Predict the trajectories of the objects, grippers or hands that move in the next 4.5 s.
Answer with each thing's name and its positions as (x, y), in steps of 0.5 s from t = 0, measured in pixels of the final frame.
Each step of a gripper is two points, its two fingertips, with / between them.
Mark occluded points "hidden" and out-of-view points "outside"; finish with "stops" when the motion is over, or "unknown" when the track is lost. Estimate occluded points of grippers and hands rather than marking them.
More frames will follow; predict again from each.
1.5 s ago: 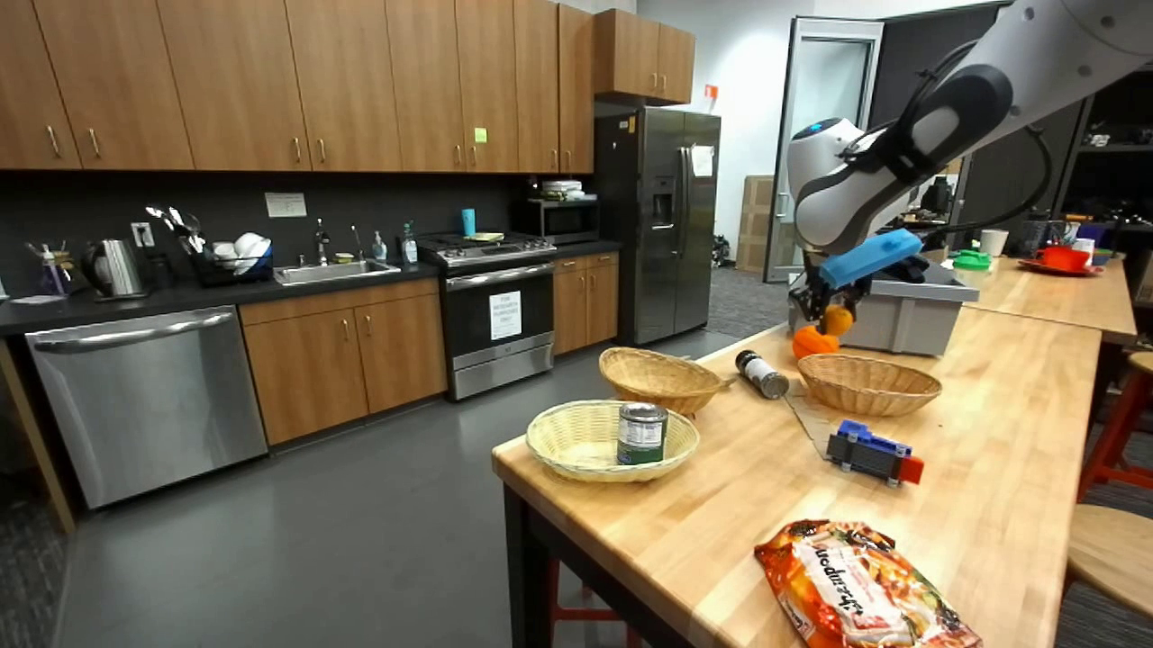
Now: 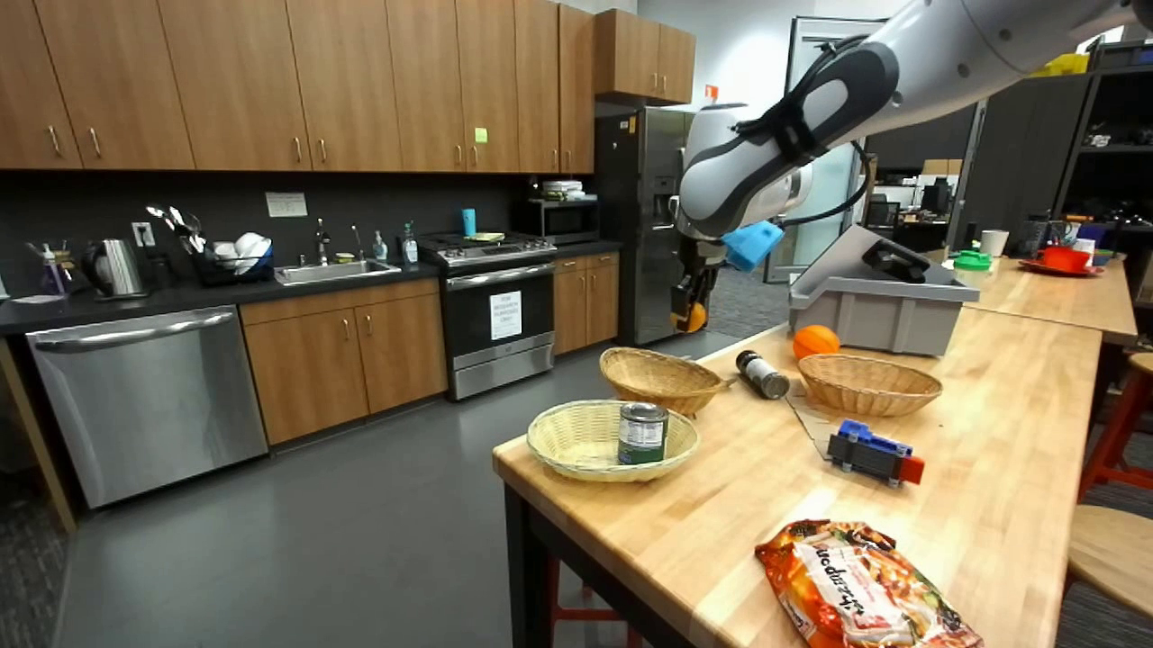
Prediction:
small orange fruit: (690, 317) (683, 322) (678, 318) (674, 339) (674, 367) (675, 369) stops
gripper: (695, 315)/(683, 329) (690, 323)/(680, 336) (683, 313)/(673, 326) (681, 336)/(672, 351) (678, 365)/(670, 381) (671, 377)/(662, 394) (685, 348)/(667, 374) (703, 319)/(680, 342) (731, 295)/(702, 317) (757, 310)/(722, 330)

